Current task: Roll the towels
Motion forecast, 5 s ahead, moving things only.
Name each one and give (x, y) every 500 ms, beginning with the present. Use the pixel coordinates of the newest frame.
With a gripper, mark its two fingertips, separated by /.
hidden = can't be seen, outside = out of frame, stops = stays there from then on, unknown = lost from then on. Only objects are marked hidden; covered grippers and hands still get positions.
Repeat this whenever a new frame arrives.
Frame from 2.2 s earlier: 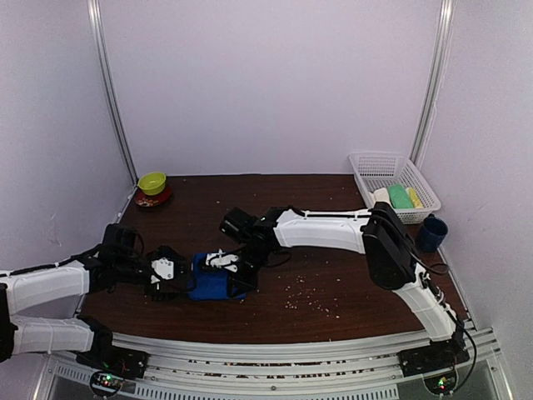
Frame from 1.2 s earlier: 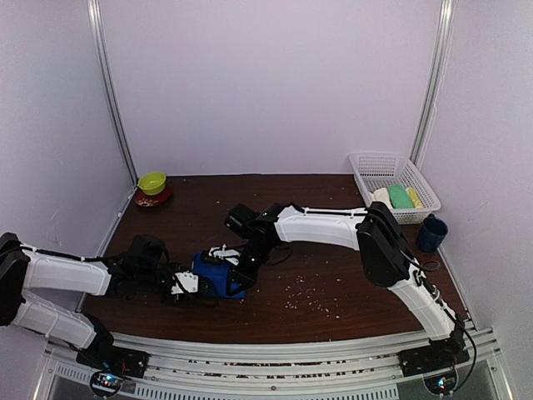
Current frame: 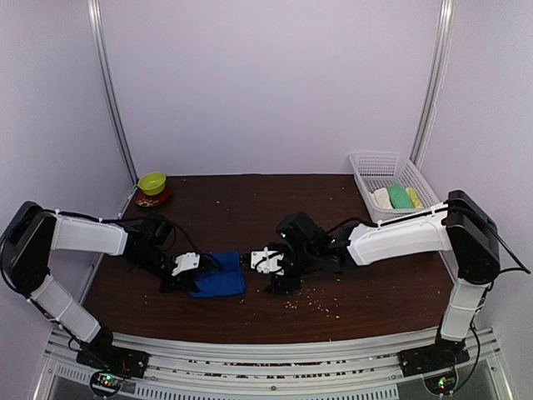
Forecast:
blue towel: (217, 274) (215, 273) (213, 272) (209, 271) (202, 275) (200, 281) (201, 285) (204, 287) (207, 284) stops
robot's left gripper: (198, 288)/(198, 290) (198, 287)/(198, 288) (198, 286)/(198, 287) (196, 283)/(195, 287) (177, 250)/(178, 270) (168, 260)/(172, 290) (169, 247)/(174, 280) (171, 250)/(171, 286) (184, 278)/(180, 306) (194, 272)/(191, 300) (199, 281)/(198, 291)
robot's right gripper: (263, 291)/(263, 262) (239, 302)/(236, 274) (230, 287)/(229, 268) (225, 279)/(224, 272) (222, 286)/(221, 280) (209, 296)/(209, 290) (219, 295)/(221, 290) (225, 298)/(227, 294) (220, 297)/(222, 293) (218, 294)/(220, 291) (219, 294)/(222, 288)

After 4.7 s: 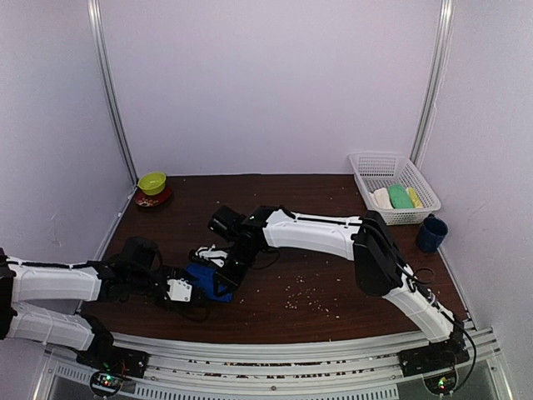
blue towel: (207, 282) (210, 281) (218, 275) (236, 261) (247, 256) (251, 255) (251, 255) (249, 254) stops
robot's left gripper: (197, 280)/(194, 301) (199, 284)/(199, 287) (209, 279)/(208, 282) (230, 265)/(231, 267) (245, 259)/(246, 260) (249, 258)/(250, 258) (250, 258)/(251, 258) (248, 257)/(249, 257) (245, 256)/(246, 255) (244, 255)/(245, 255) (231, 246)/(238, 248)
robot's right gripper: (219, 294)/(221, 291) (221, 292)/(228, 281) (247, 243)/(270, 224) (287, 254)/(317, 245) (262, 245)/(285, 252) (260, 252)/(279, 265) (254, 249)/(271, 264) (250, 241)/(265, 257) (243, 239)/(258, 254) (248, 246)/(252, 250) (250, 246)/(253, 247)

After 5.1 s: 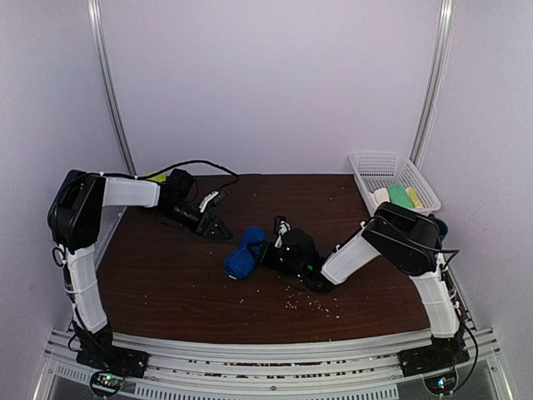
blue towel: (245, 253) (242, 248) (244, 228) (245, 222) (245, 224) (244, 222) (242, 225) (242, 230) (242, 231) (244, 230) (249, 236)
robot's left gripper: (224, 236)/(232, 238) (226, 237)/(231, 238) (232, 232)/(226, 234) (237, 221)/(221, 227) (243, 232)/(226, 236) (244, 236)/(231, 238) (246, 237)/(231, 238) (250, 234)/(233, 238) (250, 239)/(240, 240) (247, 253)/(242, 252) (248, 235)/(241, 237)
robot's right gripper: (250, 246)/(252, 248) (244, 240)/(246, 240) (244, 220)/(246, 219) (244, 218)/(247, 217) (245, 213)/(248, 212) (246, 215)/(249, 214) (237, 216)/(239, 215) (238, 218)/(241, 217) (241, 224)/(245, 223) (246, 227)/(250, 227) (249, 229)/(253, 229)

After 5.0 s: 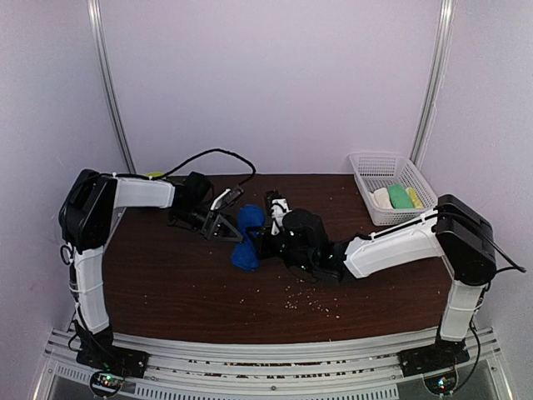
blue towel: (248, 238) (256, 213) (256, 204) (246, 205) (246, 201) (244, 199) (246, 198) (246, 198) (245, 197) (220, 194) (196, 204)
robot's left gripper: (249, 237)/(242, 239) (229, 173)/(231, 193) (230, 176)/(222, 197) (245, 198)/(228, 218) (254, 203)/(236, 224) (256, 200)/(252, 219) (253, 203)/(255, 219) (253, 206)/(255, 215) (252, 207)/(254, 214) (223, 201)/(226, 207) (196, 214)/(200, 218)
robot's right gripper: (249, 229)/(253, 228) (257, 196)/(261, 194) (252, 197)/(256, 195) (246, 197)/(248, 193) (247, 193)/(251, 190) (243, 191)/(248, 189) (244, 190)/(249, 189) (242, 191)/(247, 191) (257, 176)/(291, 175) (329, 167)/(362, 170) (359, 176)/(380, 177)

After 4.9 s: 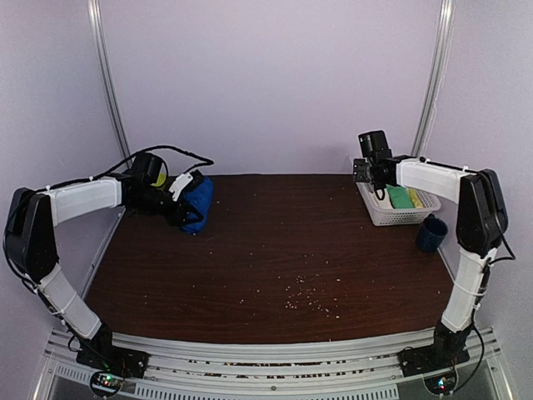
blue towel: (197, 204) (195, 204) (193, 203) (189, 197) (186, 176) (236, 181) (253, 179) (269, 198) (266, 208) (254, 215) (246, 221)
white plastic basket: (393, 189) (393, 190) (374, 197) (329, 207) (296, 212) (296, 212) (296, 212) (296, 212) (290, 213) (274, 217) (261, 222)
rolled white towel: (381, 200) (381, 200) (359, 207) (312, 217) (278, 222) (278, 222) (278, 222) (281, 222) (279, 222) (265, 227) (253, 233)
rolled green towel: (400, 198) (400, 198) (379, 206) (334, 218) (301, 224) (301, 224) (301, 224) (301, 224) (296, 224) (281, 229) (270, 236)
rolled yellow towel: (414, 198) (414, 198) (395, 207) (352, 221) (320, 229) (320, 229) (320, 229) (320, 229) (314, 230) (298, 236) (286, 243)
robot's left gripper: (197, 213)/(201, 218) (194, 211)/(198, 216) (193, 211)/(197, 216) (188, 208)/(193, 213) (185, 183)/(190, 188) (240, 183)/(245, 187) (252, 187)/(259, 190) (271, 200)/(278, 203) (265, 214)/(272, 218) (250, 222)/(257, 226) (241, 225)/(247, 230)
robot's right gripper: (360, 170)/(382, 171) (359, 195)/(375, 194) (337, 203)/(351, 201) (258, 216)/(279, 212) (227, 212)/(249, 210) (316, 182)/(340, 185) (317, 197)/(342, 199) (329, 196)/(353, 200) (325, 205)/(340, 208) (308, 214)/(319, 216) (302, 219)/(314, 220)

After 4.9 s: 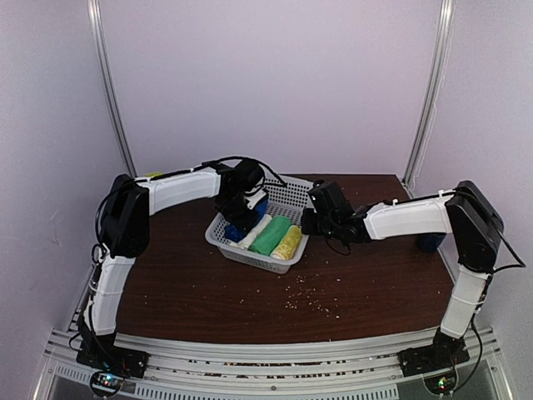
blue towel: (247, 220) (241, 226) (239, 225) stops
robot's left gripper: (242, 225)/(248, 230) (237, 233)/(243, 238) (231, 228)/(246, 239) (228, 221)/(247, 236) (228, 208)/(249, 224) (235, 185)/(257, 201) (222, 185)/(245, 203) (218, 191)/(241, 209) (212, 196)/(235, 214) (204, 173)/(229, 190) (184, 199)/(208, 214)
robot's right gripper: (302, 219)/(314, 220) (301, 212)/(314, 213) (300, 206)/(314, 208) (300, 201)/(316, 202) (300, 200)/(317, 201) (296, 198)/(324, 200) (296, 201)/(328, 203) (296, 201)/(328, 203) (296, 201)/(328, 203) (300, 207)/(331, 209) (309, 199)/(341, 202)

